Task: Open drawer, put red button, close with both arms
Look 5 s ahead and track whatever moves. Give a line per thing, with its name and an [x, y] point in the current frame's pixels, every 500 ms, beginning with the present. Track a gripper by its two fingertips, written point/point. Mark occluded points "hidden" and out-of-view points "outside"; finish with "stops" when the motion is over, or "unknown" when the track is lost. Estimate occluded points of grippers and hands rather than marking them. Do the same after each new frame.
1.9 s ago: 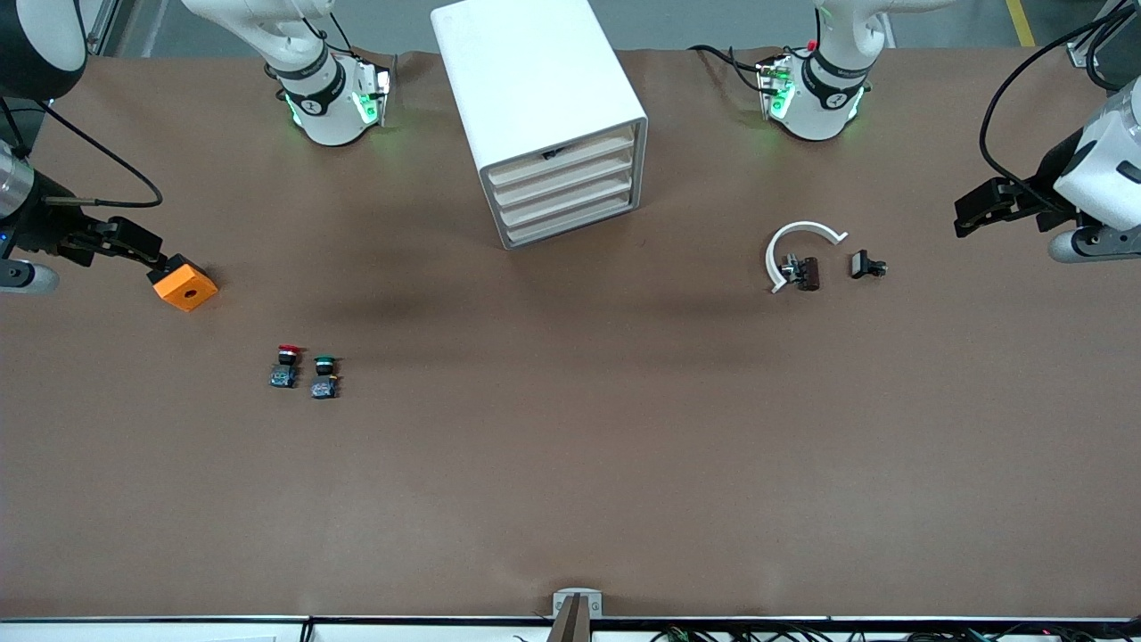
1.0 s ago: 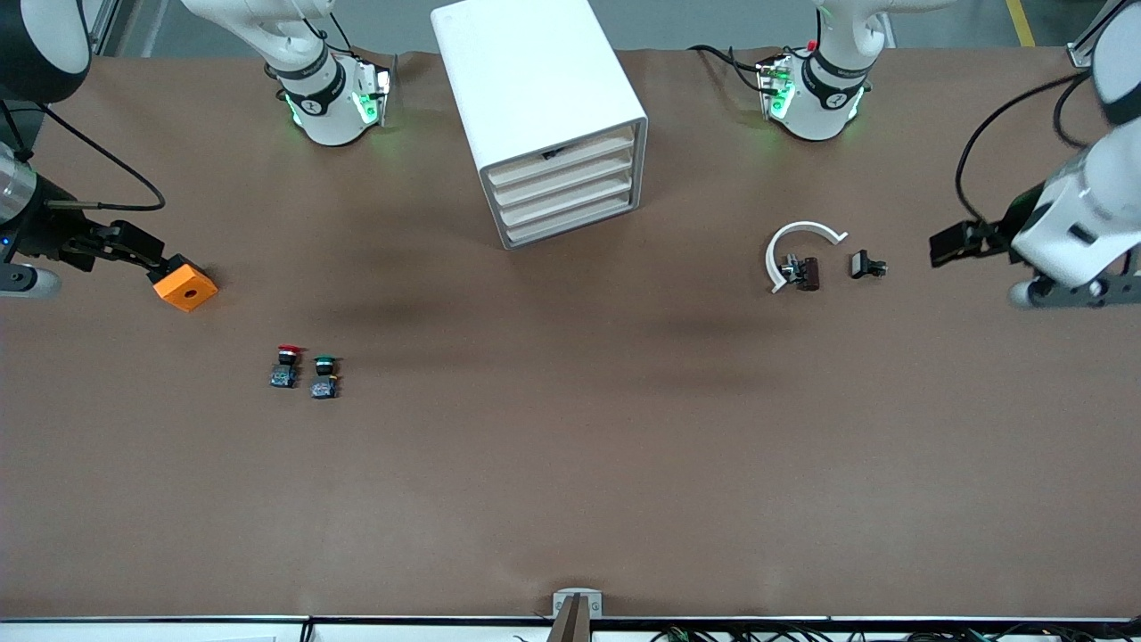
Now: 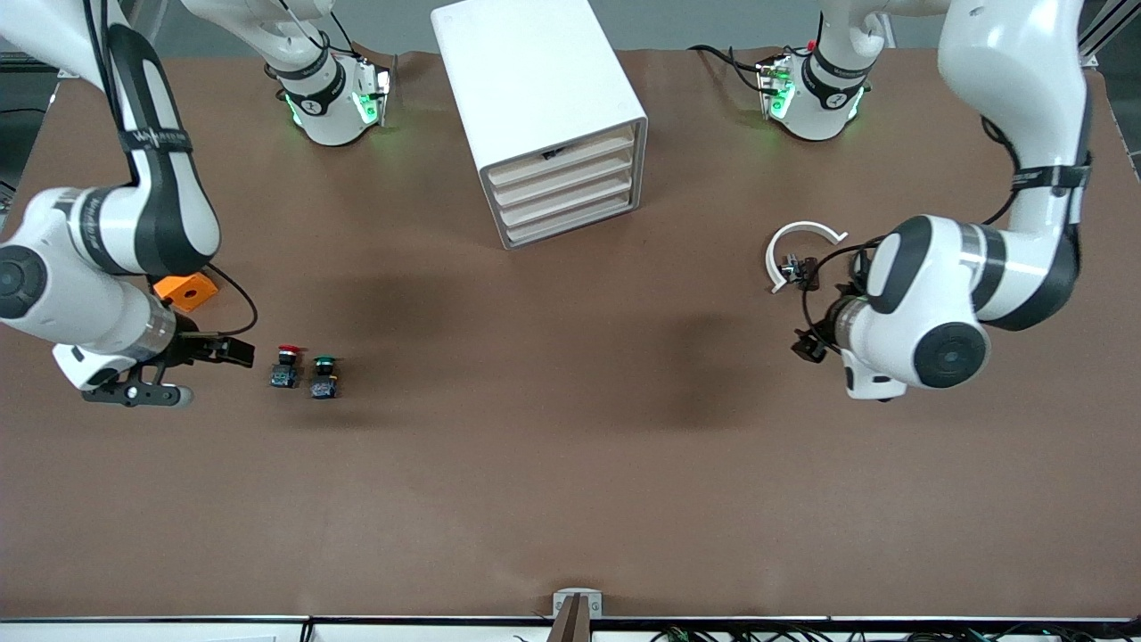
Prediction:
red push button: [285, 366] [285, 366] [285, 366] [285, 366] [285, 366] [281, 367] [276, 357] [308, 332] [390, 293] [486, 250] [553, 231]
white drawer: [553, 146] [553, 146] [553, 146] [553, 146] [553, 146] [553, 146] [554, 149] [570, 191] [576, 208] stops
robot's left gripper: [799, 331]/[835, 289] [708, 293]/[728, 247] [625, 240]/[628, 211] [593, 221]/[592, 198] [574, 203]/[573, 183] [566, 188]/[565, 170] [563, 176]/[563, 172] [586, 222]/[585, 218] [593, 252]/[593, 237] [651, 329]/[650, 286] [738, 352]/[745, 302]
robot's right gripper: [195, 360]/[249, 363] [225, 372]/[274, 375] [240, 374]/[288, 376] [254, 374]/[299, 376] [269, 372]/[294, 373] [270, 374]/[289, 375] [262, 366]/[283, 367] [295, 338]/[317, 342] [366, 295]/[388, 306] [481, 234]/[499, 250] [541, 225]/[555, 243]

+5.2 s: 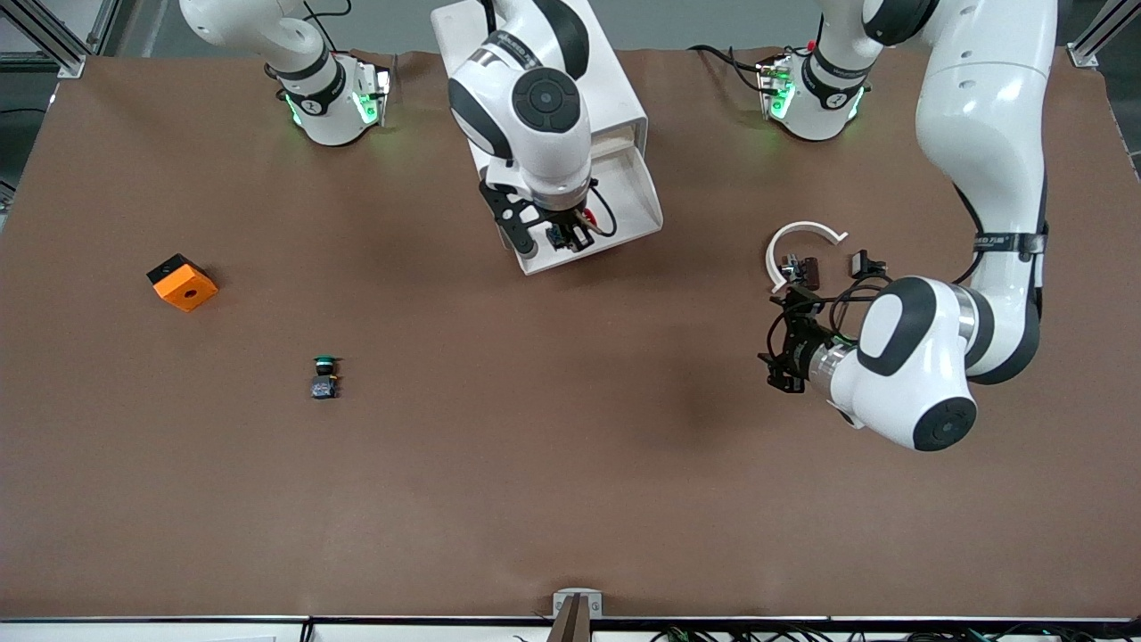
red push button: [572, 230] [580, 226] [581, 221] [581, 221] [581, 221] [576, 207] [565, 180] hidden hidden hidden hidden
white drawer: [578, 210] [578, 210] [578, 210] [578, 210] [578, 210] [570, 193] [556, 155] stops
robot's left gripper: [761, 352]/[772, 301] [780, 355]/[806, 304] [763, 356]/[804, 317] [683, 358]/[728, 331] [610, 306]/[656, 292] [576, 245]/[623, 235] [557, 209]/[603, 198] [551, 201]/[595, 187] [611, 293]/[655, 272] [716, 362]/[763, 338] [823, 364]/[877, 335]
robot's right gripper: [558, 224]/[570, 242] [567, 219]/[578, 237] [565, 204]/[586, 238] [458, 194]/[496, 240] [278, 213]/[339, 235] [135, 248]/[197, 250] [92, 251]/[158, 253] [87, 250]/[154, 251] stops

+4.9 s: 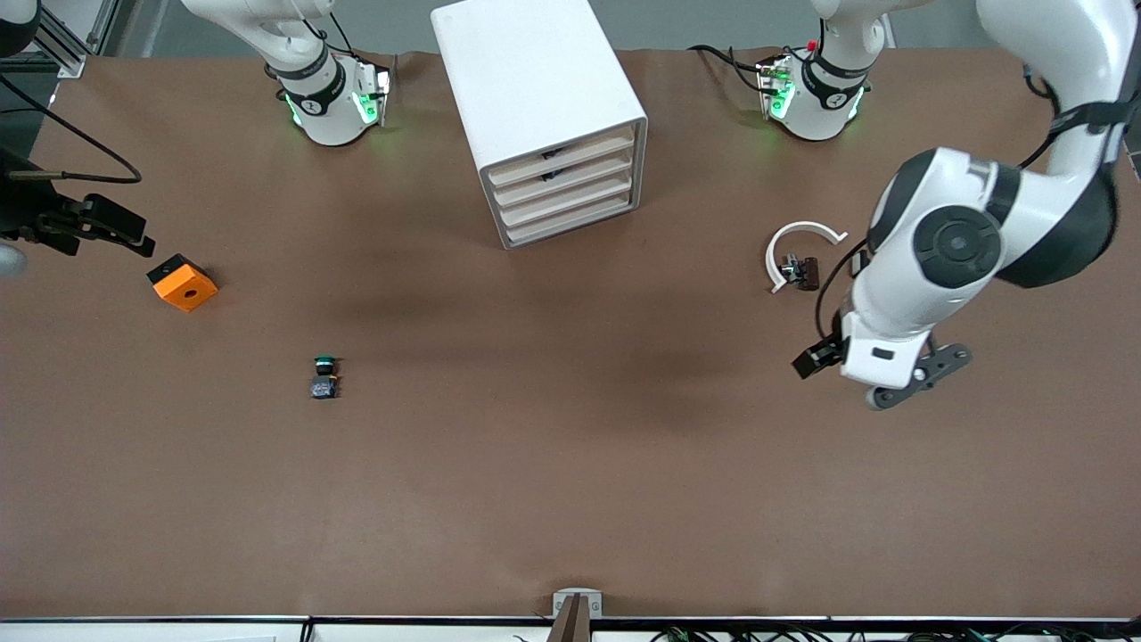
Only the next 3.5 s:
robot's left gripper: [808, 369]/[860, 339] [880, 346]/[941, 318] [992, 287]/[1064, 269] [990, 223]/[1062, 213] [964, 197]/[1037, 190] [954, 208]/[1026, 202] [973, 225]/[1049, 217] [972, 227]/[1048, 219]
robot's right gripper: [81, 249]/[150, 250] [88, 251]/[157, 252] [138, 270]/[205, 268] [88, 268]/[157, 266] [71, 262]/[142, 259] stops

